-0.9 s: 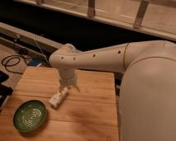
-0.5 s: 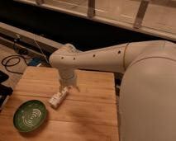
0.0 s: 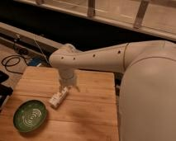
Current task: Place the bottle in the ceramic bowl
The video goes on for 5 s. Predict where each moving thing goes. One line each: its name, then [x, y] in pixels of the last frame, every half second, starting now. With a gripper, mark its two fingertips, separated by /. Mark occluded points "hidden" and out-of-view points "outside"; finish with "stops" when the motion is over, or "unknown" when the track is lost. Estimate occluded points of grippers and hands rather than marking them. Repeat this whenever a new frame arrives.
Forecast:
robot's right gripper: [62, 94]/[79, 92] [62, 94]/[79, 92] [62, 94]/[79, 92] [58, 91]/[75, 89] [52, 89]/[68, 87] [54, 88]/[70, 88] [57, 89]/[72, 90] [52, 90]/[67, 90] [53, 90]/[68, 90] [56, 94]/[70, 94] [56, 97]/[68, 97]

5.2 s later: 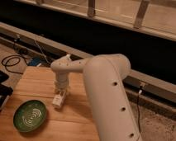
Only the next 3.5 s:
small white bottle: [60, 98] [56, 100] [52, 102] [46, 106] [40, 112] [38, 114] [37, 115] [37, 115]
robot's right gripper: [57, 95]/[65, 96] [61, 93]/[63, 93] [53, 96]/[54, 96] [47, 100]/[48, 100] [40, 106]/[42, 106] [34, 112]/[37, 111] [28, 113]/[43, 110] [24, 113]/[46, 108]

